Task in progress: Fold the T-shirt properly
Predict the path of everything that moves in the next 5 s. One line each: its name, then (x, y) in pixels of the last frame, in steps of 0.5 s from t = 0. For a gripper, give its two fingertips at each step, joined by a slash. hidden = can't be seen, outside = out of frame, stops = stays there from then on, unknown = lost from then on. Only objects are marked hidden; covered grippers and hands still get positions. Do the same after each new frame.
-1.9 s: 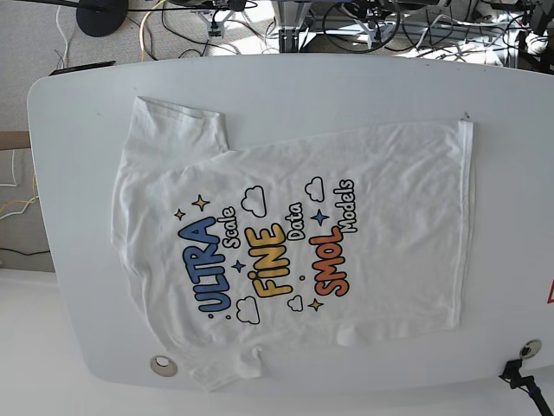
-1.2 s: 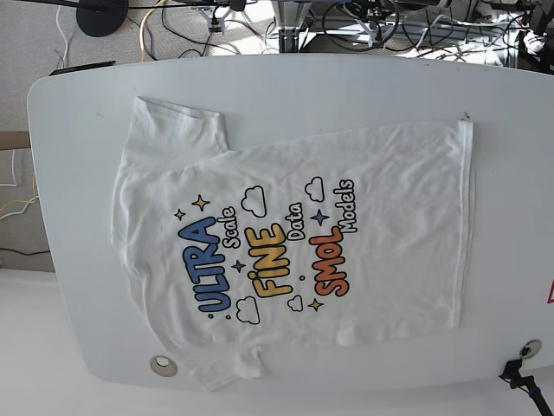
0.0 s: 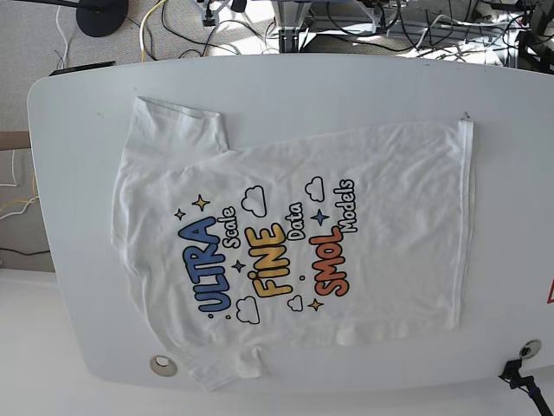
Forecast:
robot's left gripper: (375, 6)/(375, 6) outside outside outside (437, 43)/(411, 39) (467, 104)/(440, 102) (509, 131)/(474, 132) (517, 139)/(482, 139) (516, 139)/(482, 139) (516, 139)/(482, 139) (505, 136)/(474, 137)
robot's right gripper: outside outside outside outside (207, 20)/(186, 21) (205, 88)/(183, 89) (189, 126)/(161, 116) (140, 139)/(121, 120) (151, 124)/(134, 104) (156, 129)/(145, 117) (152, 126)/(152, 125)

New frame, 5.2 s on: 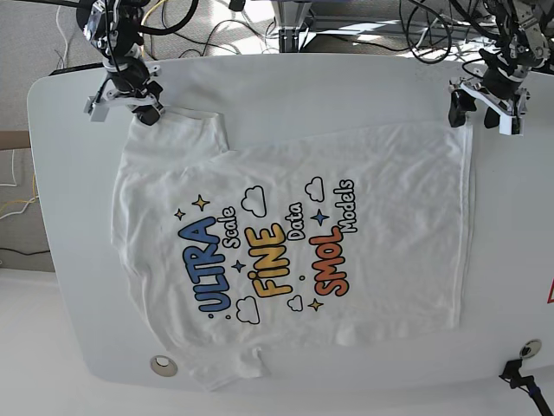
white printed T-shirt: (287, 241) (287, 241) (287, 241) (289, 228) (293, 204) (292, 219) (291, 237) (290, 248) (289, 250) stops
robot's left gripper: (488, 132)/(458, 131) (468, 136)/(451, 135) (459, 135)/(459, 135) (459, 121)/(458, 121) (474, 100)/(473, 100) (480, 165)/(479, 165) (479, 202)/(478, 202) (476, 227)/(475, 227) (468, 240)/(467, 240) (516, 264)/(477, 259) (519, 233)/(478, 220)
robot's right gripper: (152, 126)/(152, 126) (152, 126)/(152, 125) (155, 127)/(155, 127) (154, 115)/(154, 114) (158, 81)/(158, 80) (146, 162)/(146, 161) (143, 214)/(143, 213) (139, 250)/(138, 249) (142, 257)/(141, 257) (147, 280)/(128, 260) (111, 226)/(84, 213)

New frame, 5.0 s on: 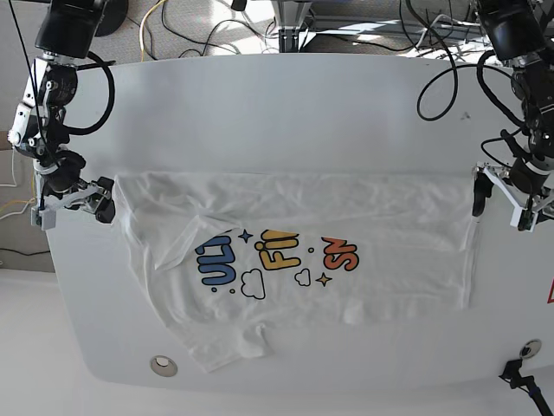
white printed T-shirt: (290, 253) (290, 253) (288, 253) (284, 252) (284, 252) (289, 250) (293, 195) (294, 156) stops
robot's left gripper: (519, 233)/(478, 220) (514, 225)/(474, 212) (513, 218)/(473, 205) (491, 208)/(481, 206) (479, 208)/(452, 199) (462, 191)/(458, 190) (467, 134)/(463, 133) (471, 93)/(467, 91) (490, 108)/(461, 91) (514, 206)/(482, 193) (509, 227)/(481, 222)
robot's right gripper: (111, 226)/(84, 213) (141, 200)/(107, 197) (132, 201)/(112, 198) (128, 199)/(126, 199) (134, 200)/(132, 200) (135, 194)/(132, 194) (136, 124)/(133, 124) (132, 91)/(129, 91) (124, 105)/(98, 107) (127, 194)/(99, 197) (150, 255)/(125, 254)

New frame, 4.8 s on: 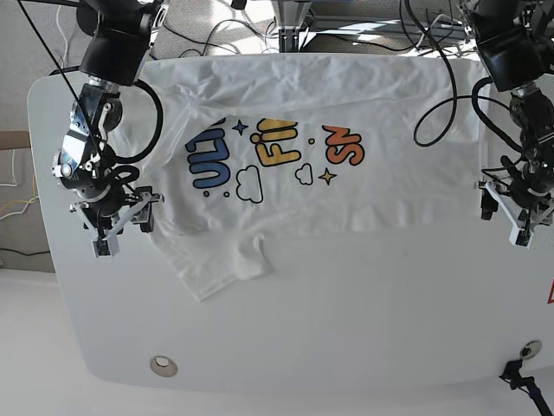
white printed T-shirt: (293, 154) (293, 154) (293, 154) (293, 154) (293, 154) (293, 154) (293, 154) (293, 154) (294, 154) (296, 152) (299, 144)
robot's left gripper: (515, 230)/(485, 222) (499, 215)/(472, 212) (481, 222)/(465, 220) (478, 221)/(469, 220) (479, 219)/(470, 217) (475, 216)/(467, 214) (475, 216)/(466, 214) (475, 216)/(466, 214) (475, 218)/(467, 216) (483, 222)/(482, 222) (490, 212)/(490, 211)
robot's right gripper: (147, 236)/(121, 238) (156, 255)/(132, 255) (156, 256)/(132, 256) (167, 265)/(145, 262) (193, 277)/(171, 274) (195, 278)/(173, 273) (184, 267)/(161, 265) (203, 270)/(180, 268) (196, 268)/(195, 268) (182, 263)/(181, 263) (173, 222)/(172, 223)

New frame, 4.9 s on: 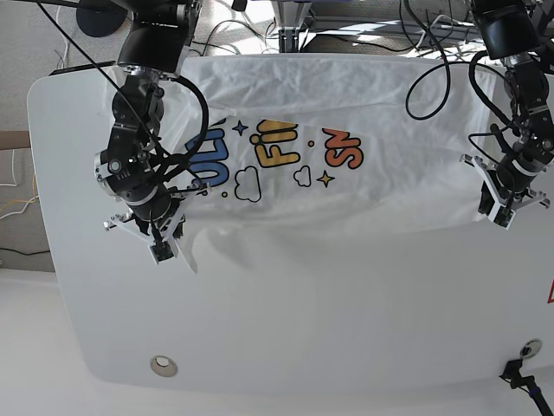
white printed T-shirt: (299, 146) (302, 133) (305, 119) (308, 111) (311, 110) (312, 113) (312, 113) (312, 113) (313, 113) stops
robot's left gripper: (485, 216)/(485, 216) (496, 190)/(495, 190) (493, 170)/(492, 169) (500, 150)/(500, 150) (536, 198)/(511, 184) (515, 205)/(490, 191) (506, 207)/(482, 200) (497, 189)/(474, 185) (488, 189)/(483, 188) (493, 199)/(492, 199) (492, 193)/(491, 192)
robot's right gripper: (177, 235)/(176, 235) (172, 187)/(170, 187) (164, 164)/(163, 165) (170, 150)/(159, 154) (173, 174)/(147, 184) (173, 198)/(145, 207) (174, 195)/(147, 204) (174, 195)/(147, 204) (174, 194)/(147, 204) (174, 194)/(147, 203) (180, 194)/(152, 202)

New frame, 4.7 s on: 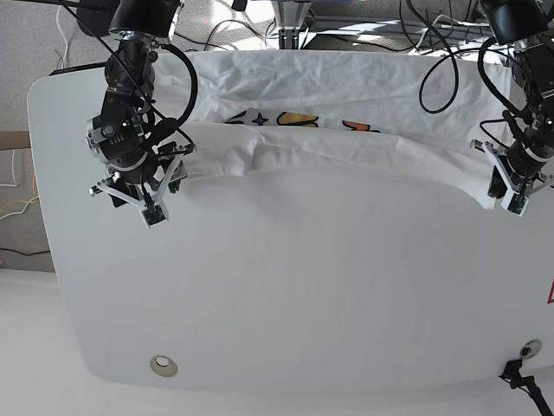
robot's left gripper: (493, 200)/(492, 199) (507, 208)/(479, 197) (504, 210)/(474, 205) (497, 201)/(468, 197) (484, 198)/(483, 198) (492, 207)/(491, 207) (493, 211)/(492, 210) (487, 213)/(486, 212) (495, 189)/(494, 188) (502, 149)/(501, 148) (497, 142)/(493, 139)
robot's right gripper: (174, 194)/(147, 203) (180, 193)/(152, 201) (181, 190)/(154, 199) (181, 191)/(154, 200) (181, 191)/(153, 200) (181, 191)/(153, 200) (181, 191)/(153, 200) (181, 190)/(154, 199) stops

